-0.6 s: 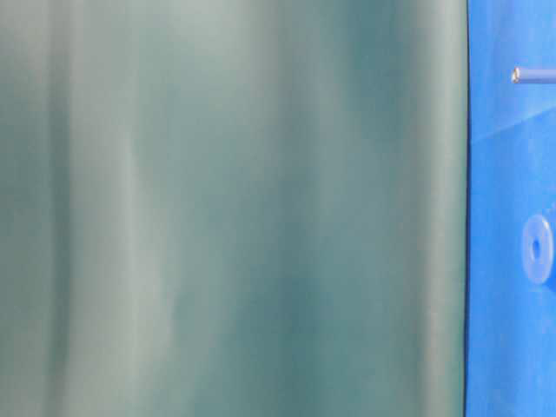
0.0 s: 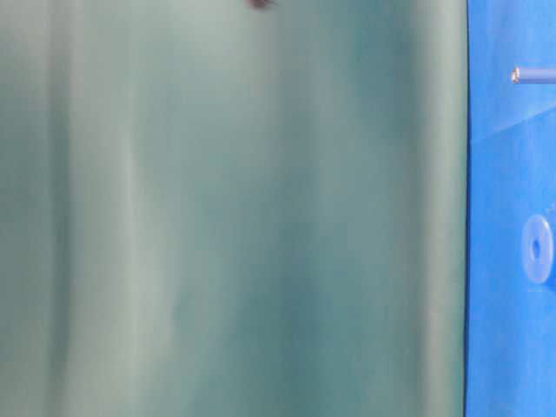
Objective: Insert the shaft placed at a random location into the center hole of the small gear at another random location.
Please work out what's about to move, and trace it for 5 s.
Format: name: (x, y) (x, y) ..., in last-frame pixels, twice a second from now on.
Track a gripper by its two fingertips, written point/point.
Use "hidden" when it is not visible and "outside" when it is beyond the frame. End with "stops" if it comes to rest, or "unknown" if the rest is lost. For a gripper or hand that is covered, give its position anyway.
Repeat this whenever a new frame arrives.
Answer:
light blue shaft with metal end: (547, 76) (547, 76) (547, 76) (547, 76) (534, 84) (501, 103) (472, 141) (463, 226) (474, 246) (506, 249) (497, 249)
black robot gripper: outside outside (553, 82)/(510, 80) (543, 85)/(518, 84) (521, 95)/(508, 96) (484, 115)/(473, 115) (453, 153)/(444, 153) (446, 239)/(438, 238) (457, 259)/(449, 257) (490, 262)/(481, 260) (481, 262)/(473, 260)

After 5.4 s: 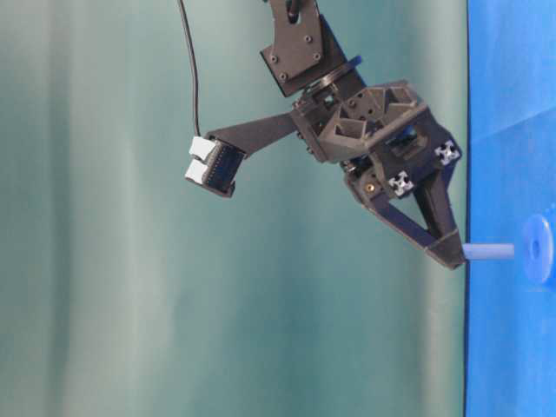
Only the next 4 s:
light blue shaft with metal end: (476, 252) (521, 251) (547, 251) (552, 251) stops
black robot gripper: (459, 265)/(451, 263) (506, 264)/(497, 262) (530, 265)/(521, 263) (535, 265)/(525, 263) (554, 274)/(514, 255) (476, 268)/(448, 251) (449, 203)/(423, 196) (422, 137)/(397, 140) (407, 99)/(382, 108)

